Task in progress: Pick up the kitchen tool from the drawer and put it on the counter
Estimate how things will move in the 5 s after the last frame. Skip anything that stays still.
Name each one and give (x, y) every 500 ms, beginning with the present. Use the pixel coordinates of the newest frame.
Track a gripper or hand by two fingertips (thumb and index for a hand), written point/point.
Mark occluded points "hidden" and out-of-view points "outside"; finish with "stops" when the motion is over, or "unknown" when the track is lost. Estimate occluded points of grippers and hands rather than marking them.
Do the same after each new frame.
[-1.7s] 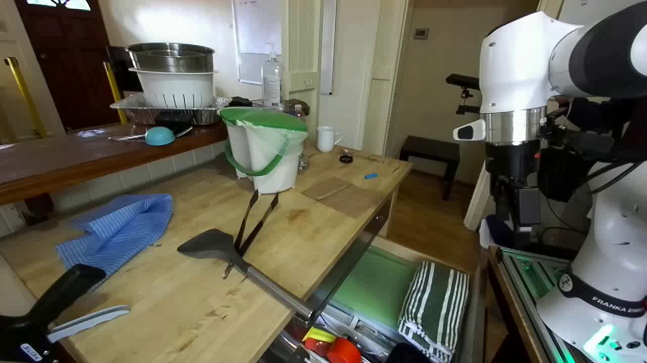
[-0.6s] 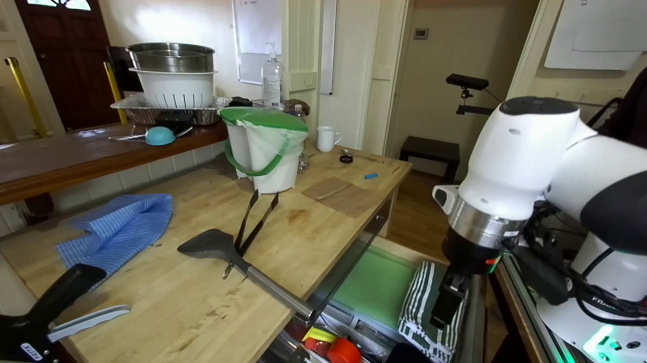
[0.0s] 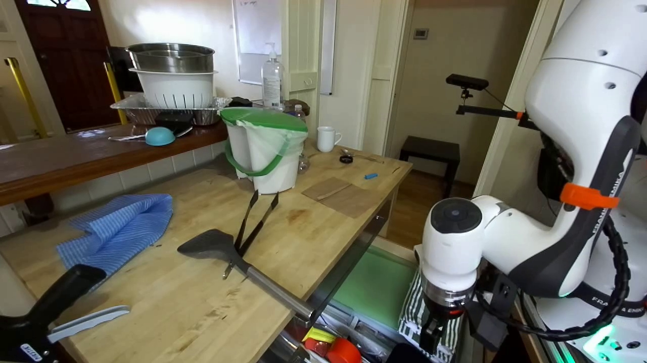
human hand: outside outside (589, 110)/(580, 116) outside (591, 99)/(581, 104) (586, 79)/(572, 84) (584, 86)/(571, 90) (583, 96)/(571, 99) (577, 110)/(567, 114) (582, 104)/(570, 111) (587, 99)/(572, 107)
gripper: (446, 315)/(431, 347) (444, 318)/(428, 350) (420, 347)/outside outside outside outside outside outside outside outside outside

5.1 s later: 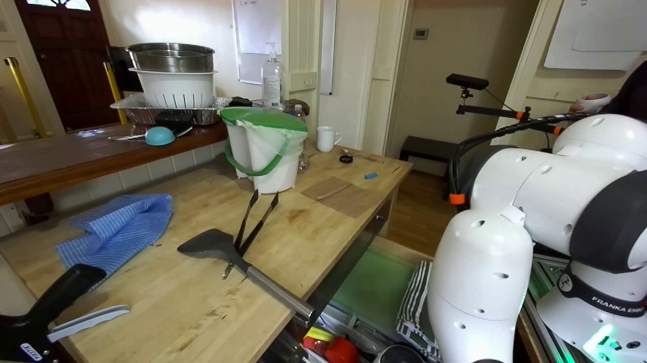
human hand: (587, 98)/(572, 107) (591, 52)/(576, 63) (585, 34)/(571, 44) (579, 18)/(565, 26) (572, 2)/(559, 8) outside outside outside outside outside outside

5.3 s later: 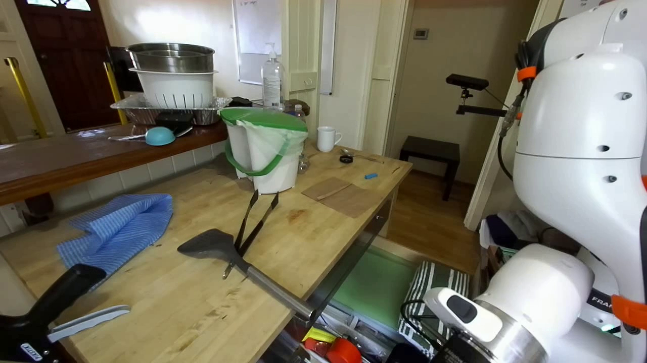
large metal tongs with black grips: hidden hidden (162, 332) (212, 254) (257, 239) (272, 239) (261, 225) (260, 225) (251, 209) (250, 217) (250, 216)
human hand: outside outside outside (572, 1)/(577, 8) (559, 1)/(563, 7) (552, 4)/(557, 8) (559, 44)/(564, 52) (552, 85)/(555, 92) outside outside (557, 8)/(550, 14)
gripper: outside outside (276, 311)/(273, 353) (283, 237)/(267, 254) (313, 247)/(297, 261) (324, 246)/(307, 261) (311, 232)/(292, 245) (309, 233)/(291, 246) (291, 215)/(272, 224) (297, 213)/(268, 225) (326, 174)/(293, 169)

